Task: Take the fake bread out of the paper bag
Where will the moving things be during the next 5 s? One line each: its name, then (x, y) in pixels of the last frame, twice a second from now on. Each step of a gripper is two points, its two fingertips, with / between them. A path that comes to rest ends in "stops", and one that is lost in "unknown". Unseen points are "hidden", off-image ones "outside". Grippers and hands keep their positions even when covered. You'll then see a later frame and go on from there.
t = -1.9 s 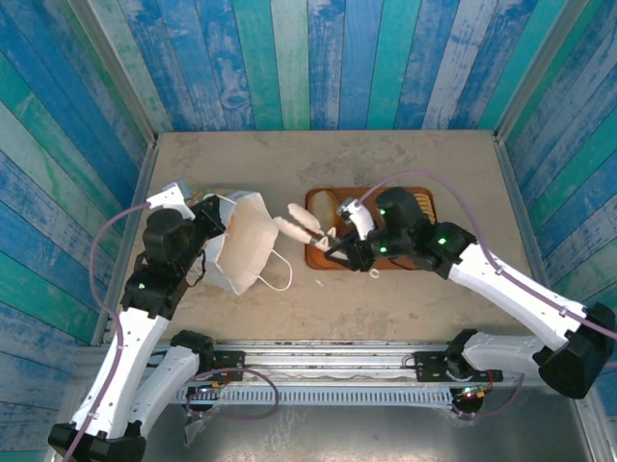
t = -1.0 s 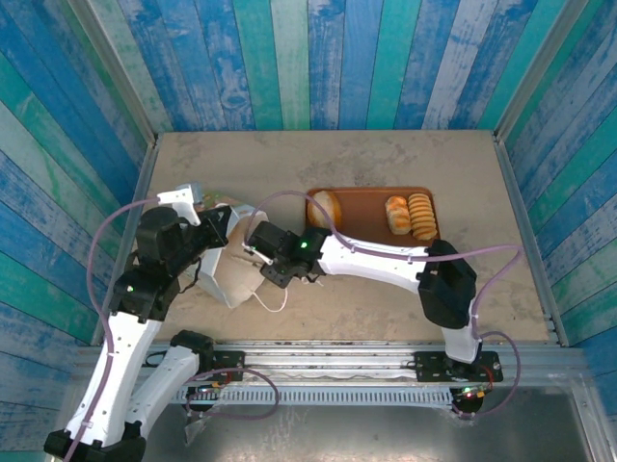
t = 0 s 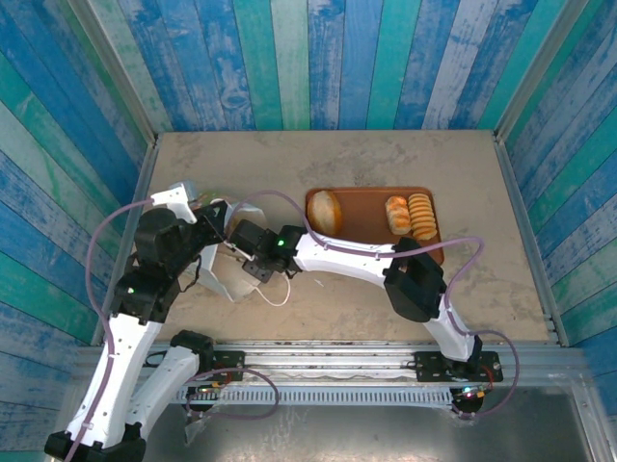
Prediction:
white tongs: (237, 253) (232, 250) (234, 249) (242, 249) (245, 248) (235, 251) (243, 249) (259, 249) (297, 259) (356, 265) (399, 269)
knotted bread roll: hidden hidden hidden hidden hidden hidden hidden (228, 232) (252, 237) (319, 235) (375, 238)
robot's right gripper: (253, 268)/(263, 253) (253, 262)/(260, 250) (260, 256)/(265, 249) (257, 270)/(263, 262) (261, 264)/(269, 247) (257, 263)/(264, 246) (263, 255)/(267, 247) (268, 259)/(272, 252) (297, 276)/(301, 271) (364, 275)/(368, 272) (397, 286)/(403, 288)

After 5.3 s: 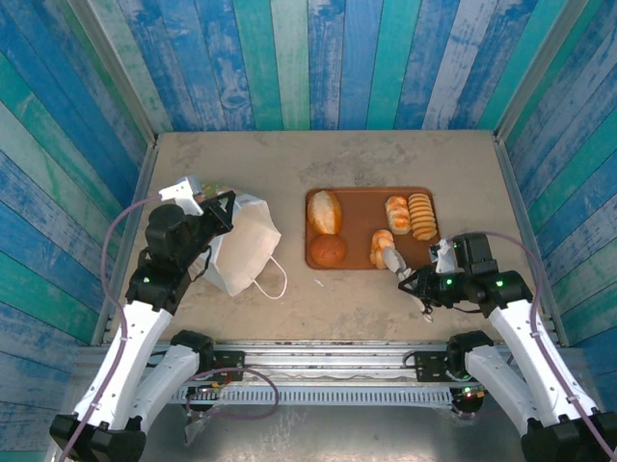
white tongs: (406, 276) (416, 275) (414, 271) (412, 267) (419, 269) (423, 269) (426, 254) (420, 232) (371, 228) (306, 255) (250, 276)
knotted bread roll: (383, 248) (391, 252) (394, 251) (396, 250) (402, 251) (408, 251) stops
robot's left gripper: (233, 194)/(233, 194) (232, 194)/(232, 194) (231, 195)/(231, 195) (229, 194)/(230, 194) (229, 194)/(229, 194) (229, 195)/(229, 195) (228, 197)/(228, 197) (228, 197)/(228, 197) (219, 200)/(219, 200) stops
robot's right gripper: (400, 286)/(407, 290) (412, 286)/(425, 291) (407, 273)/(425, 274) (406, 273)/(423, 272) (418, 277)/(433, 276) (424, 277)/(440, 278) (420, 260)/(439, 260) (420, 240)/(438, 240) (367, 241)/(378, 237) (299, 294)/(305, 281) (261, 294)/(269, 279)

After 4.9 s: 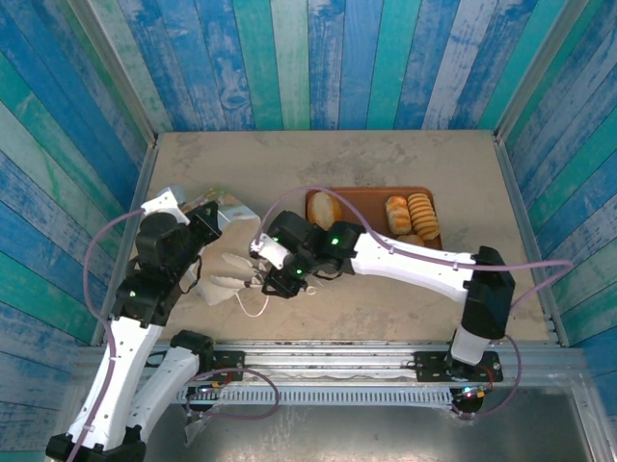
white tongs: (255, 276) (232, 276) (218, 272) (213, 265) (218, 258) (240, 253) (242, 255) (241, 252) (244, 254) (258, 259) (288, 267)
croissant: hidden hidden hidden hidden hidden (216, 234) (219, 239) (220, 238) (219, 237) (221, 238) (241, 239)
robot's right gripper: (265, 292)/(272, 278) (244, 290)/(256, 278) (227, 287)/(242, 276) (217, 276)/(233, 266) (226, 275)/(235, 269) (248, 268)/(258, 261) (250, 276)/(263, 266) (247, 270)/(261, 260) (253, 271)/(262, 265) (261, 273)/(269, 266) (295, 284)/(301, 275)

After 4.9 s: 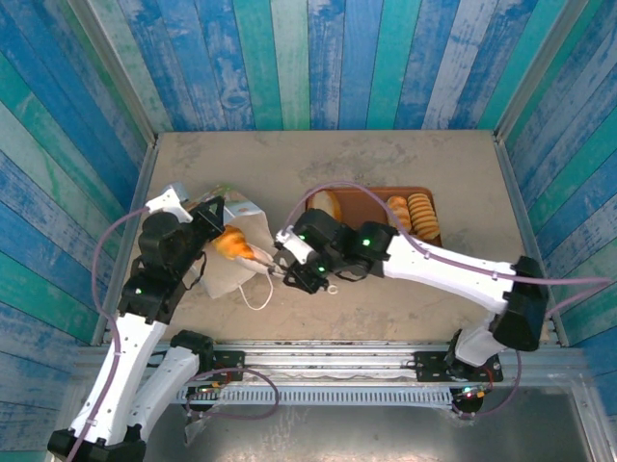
white tongs: (280, 269) (322, 259) (365, 249) (393, 246) (395, 251) (391, 251) (389, 248) (387, 244) (375, 238) (361, 230) (340, 231)
croissant: (231, 243) (281, 225) (330, 208) (366, 204) (374, 218) stops
robot's right gripper: (286, 281)/(292, 273) (336, 290)/(342, 280) (373, 276)/(381, 267) (395, 257)/(405, 253) (393, 263)/(404, 260) (387, 262)/(401, 258) (388, 258)/(404, 254) (386, 253)/(403, 249) (389, 243)/(407, 239) (383, 231)/(399, 226) (342, 252)/(352, 243)

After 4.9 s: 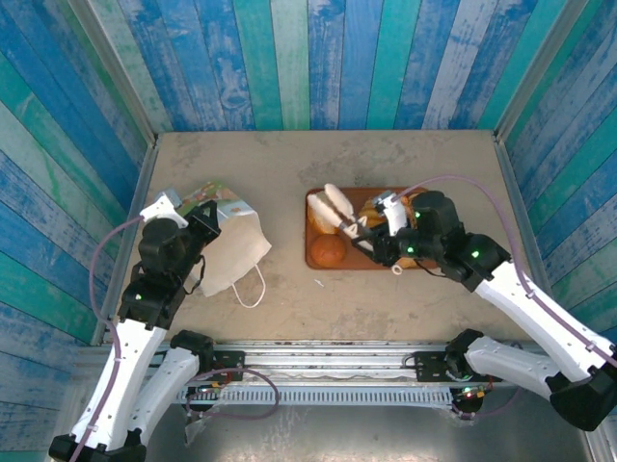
paper bag: (218, 237) (218, 237) (217, 237) (216, 235) (214, 235) (215, 236) (212, 233) (202, 233) stops
white tongs: (349, 224) (305, 257) (268, 271) (241, 269) (228, 265) (233, 261) (222, 250) (215, 247) (225, 246) (234, 244) (232, 244)
robot's left gripper: (214, 202)/(214, 202) (214, 203)/(214, 203) (215, 203)/(215, 203) (219, 200)/(219, 200) (221, 199)/(221, 199) (222, 200)/(222, 200) (222, 200)/(222, 199) (226, 201)/(226, 201) (231, 202)/(231, 202) (219, 202)/(219, 202) (219, 202)/(220, 202)
robot's right gripper: (353, 242)/(363, 234) (311, 279)/(318, 265) (282, 287)/(287, 272) (256, 280)/(263, 266) (244, 277)/(254, 265) (242, 274)/(255, 269) (226, 261)/(239, 262) (219, 260)/(232, 262) (212, 265)/(225, 267) (234, 259)/(241, 258) (235, 256)/(246, 255)

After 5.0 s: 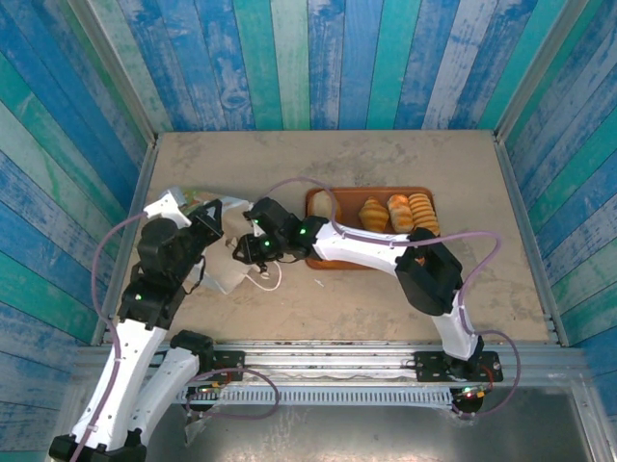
paper bag: (204, 237) (200, 239) (201, 238) (202, 238) (202, 236) (208, 236) (212, 238) (213, 240) (215, 234) (217, 241) (209, 237)
white tongs: (232, 244) (217, 256) (218, 251) (218, 248) (219, 248) (228, 251) (245, 254) (260, 255) (271, 254) (271, 268) (268, 271)
flat orange bread: hidden hidden hidden hidden hidden hidden (229, 242) (235, 239) (247, 234) (237, 246) (227, 232)
robot's left gripper: (220, 202)/(220, 202) (233, 199)/(233, 199) (240, 199)/(240, 199) (246, 201)/(246, 201) (246, 202)/(246, 202) (233, 201)/(233, 201) (224, 204)/(224, 204) (223, 203)/(223, 203) (230, 203)/(230, 203) stops
robot's right gripper: (235, 256)/(245, 255) (219, 275)/(230, 275) (210, 273)/(223, 275) (207, 273)/(220, 275) (209, 274)/(217, 276) (225, 269)/(231, 269) (246, 269)/(252, 269) (262, 269)/(269, 267) (286, 265)/(292, 257) (289, 275)/(295, 262) (282, 289)/(289, 275)

